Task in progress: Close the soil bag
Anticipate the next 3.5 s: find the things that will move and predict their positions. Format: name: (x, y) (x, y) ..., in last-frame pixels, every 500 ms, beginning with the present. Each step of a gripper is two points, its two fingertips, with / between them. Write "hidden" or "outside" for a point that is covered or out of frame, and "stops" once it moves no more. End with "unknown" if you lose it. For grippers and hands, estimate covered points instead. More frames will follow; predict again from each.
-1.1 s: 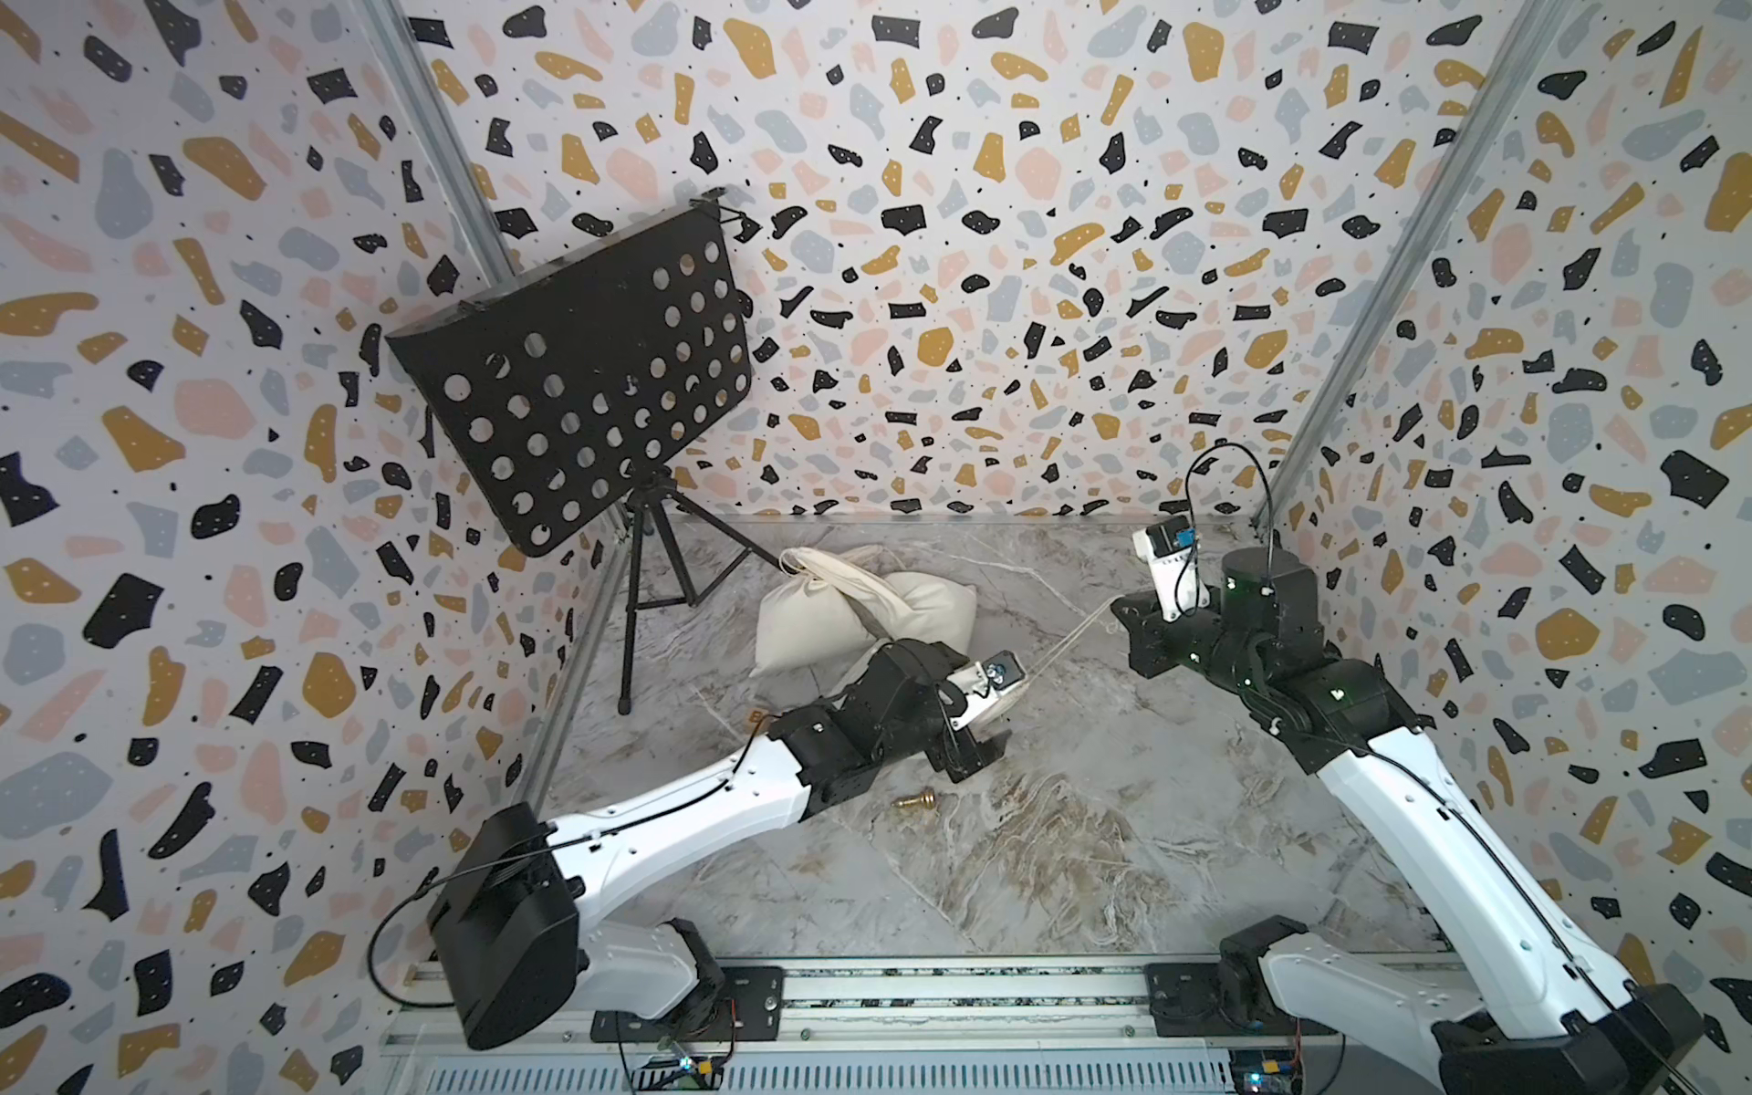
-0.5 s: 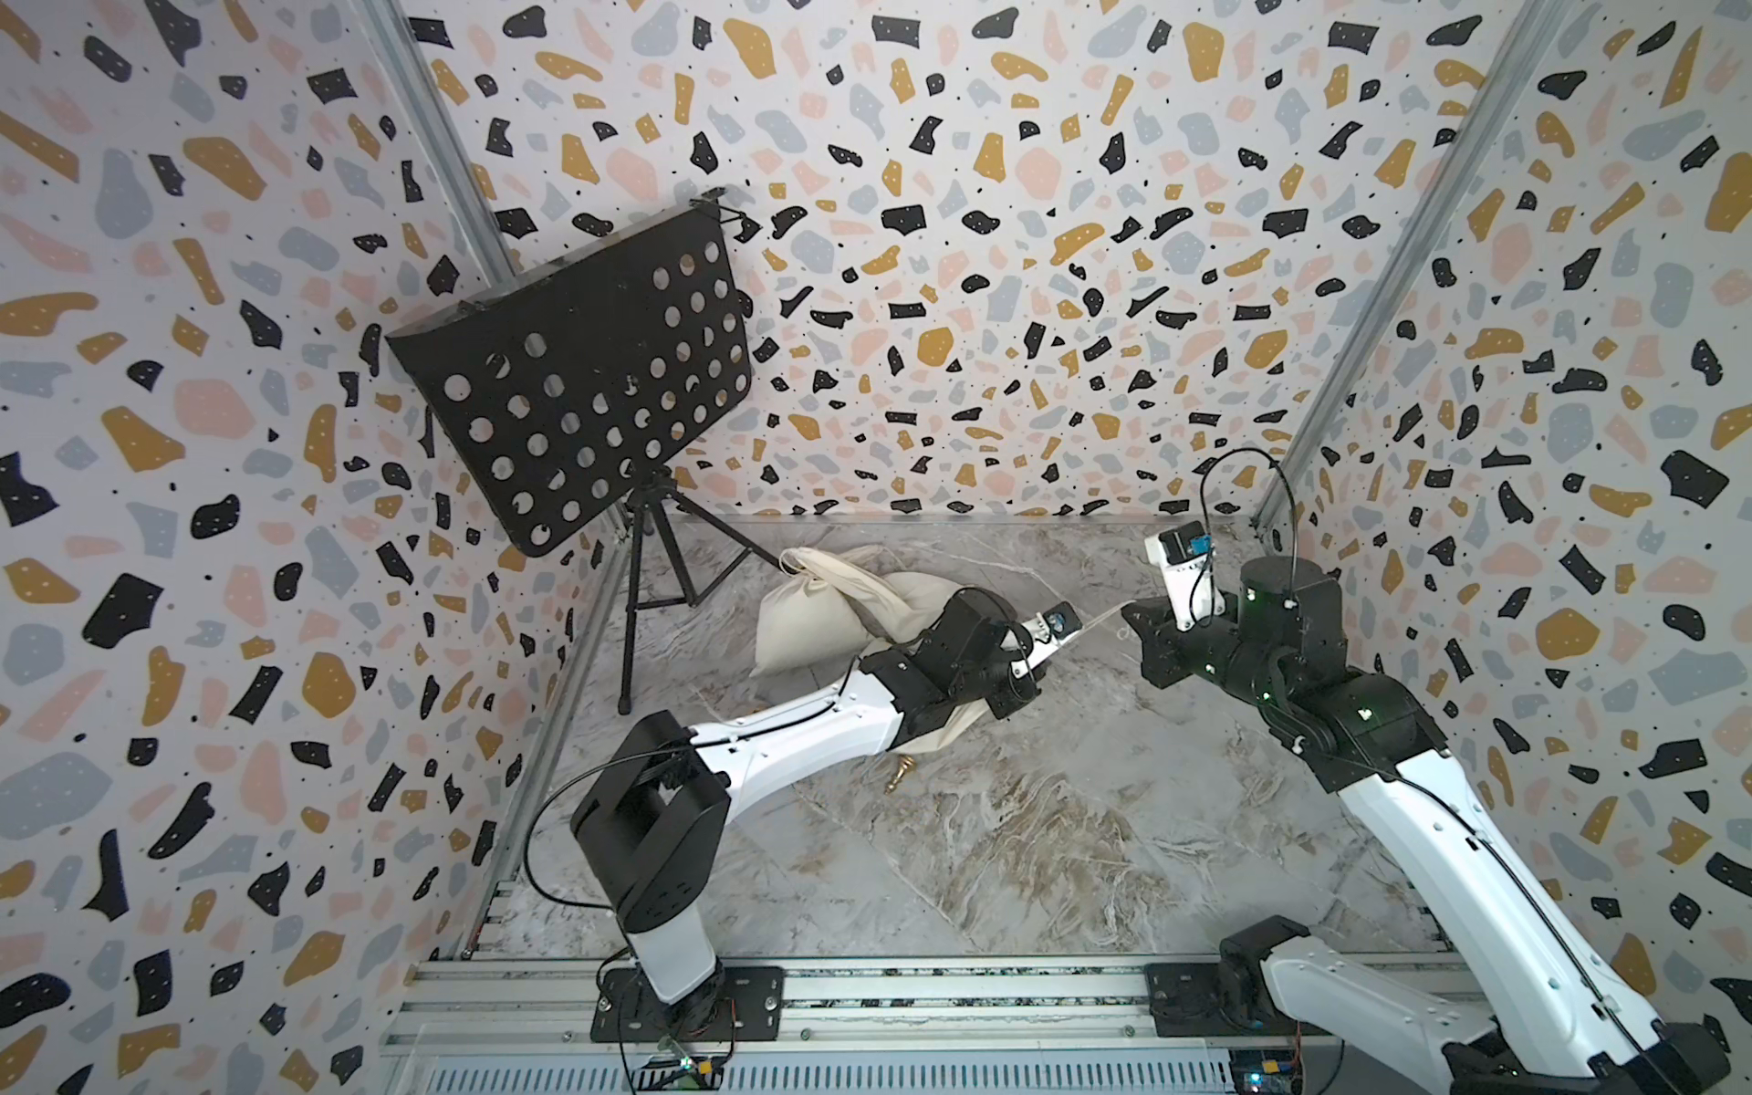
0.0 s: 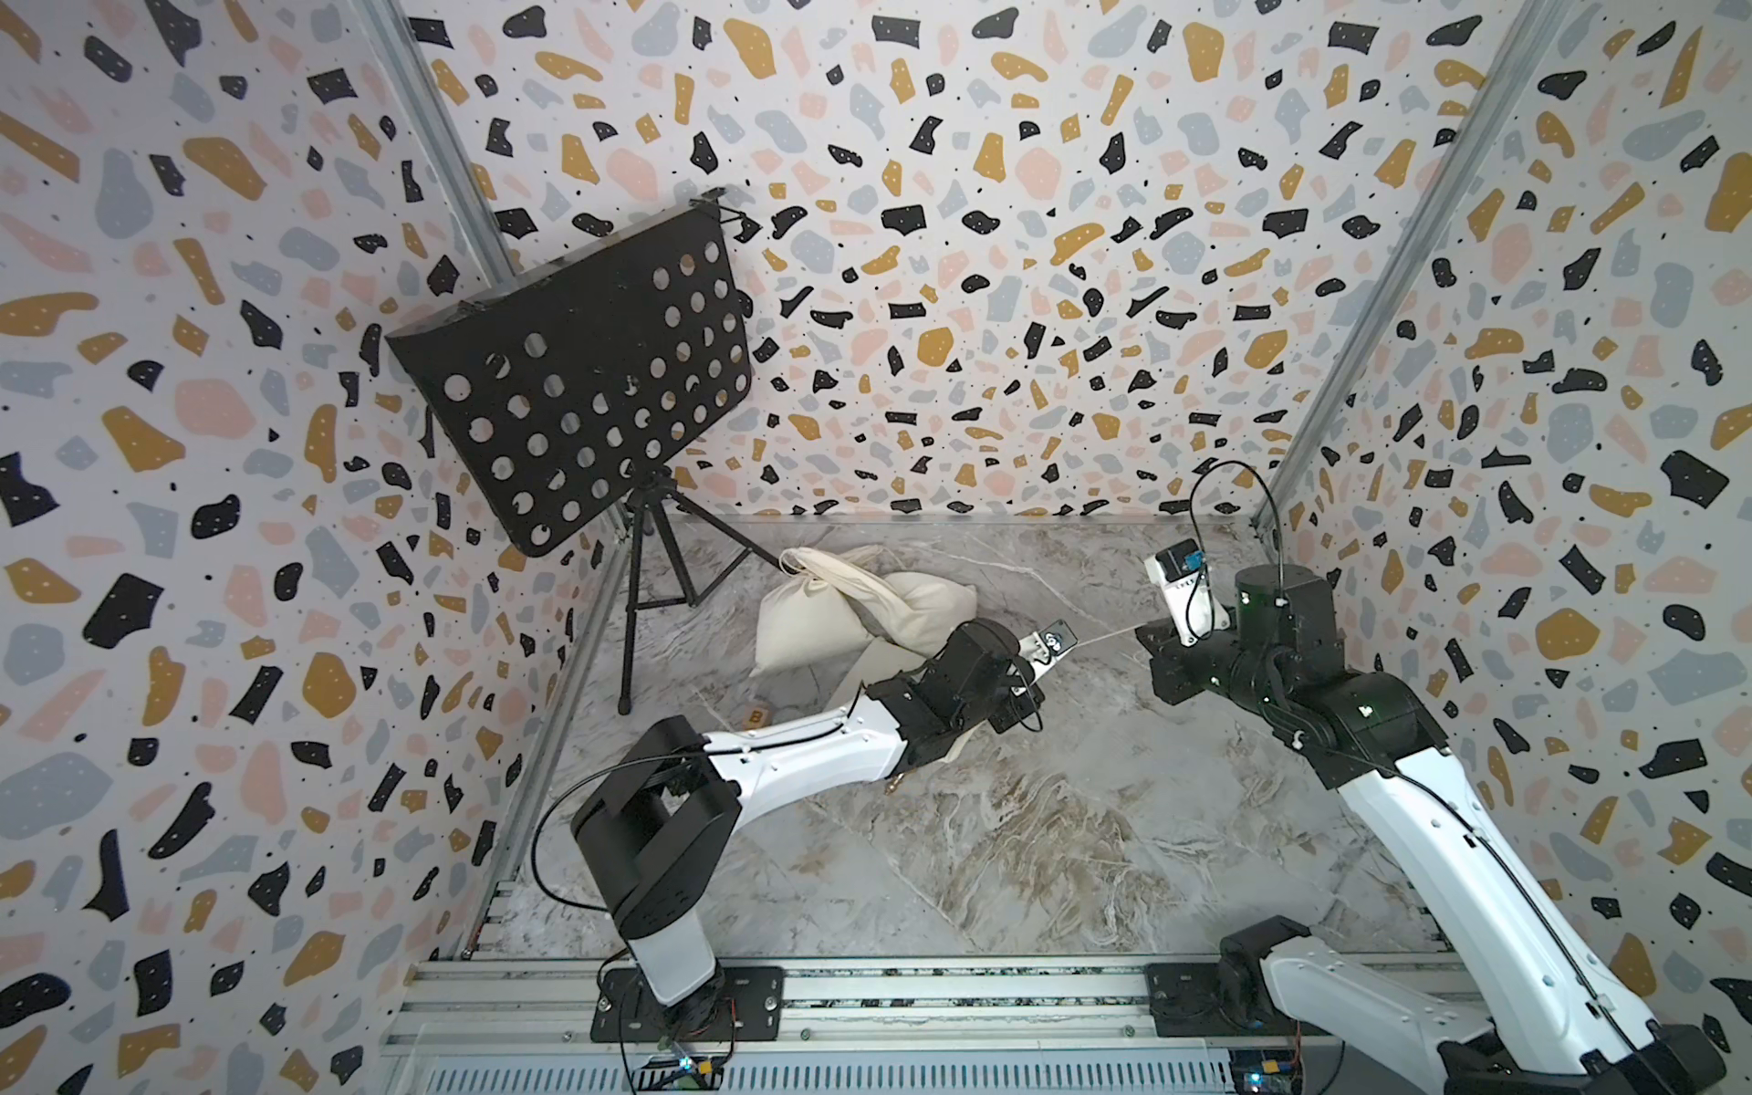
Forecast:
small brass piece: (901, 772) (901, 772) (901, 772) (907, 782) (914, 797) stops
robot's left gripper: (1027, 663)/(1029, 665) (1006, 664)/(1015, 675) (890, 659)/(902, 670) (893, 676)/(945, 729) (732, 657)/(808, 665) (691, 696)/(762, 695) (706, 686)/(775, 687) (709, 685)/(777, 688)
robot's right gripper: (1143, 629)/(1145, 628) (1169, 627)/(1171, 626) (1164, 633)/(1165, 633) (1104, 694)/(1164, 702) (1177, 676)/(1249, 693) (1163, 706)/(1233, 712) (1164, 676)/(1234, 681) (1162, 678)/(1231, 683)

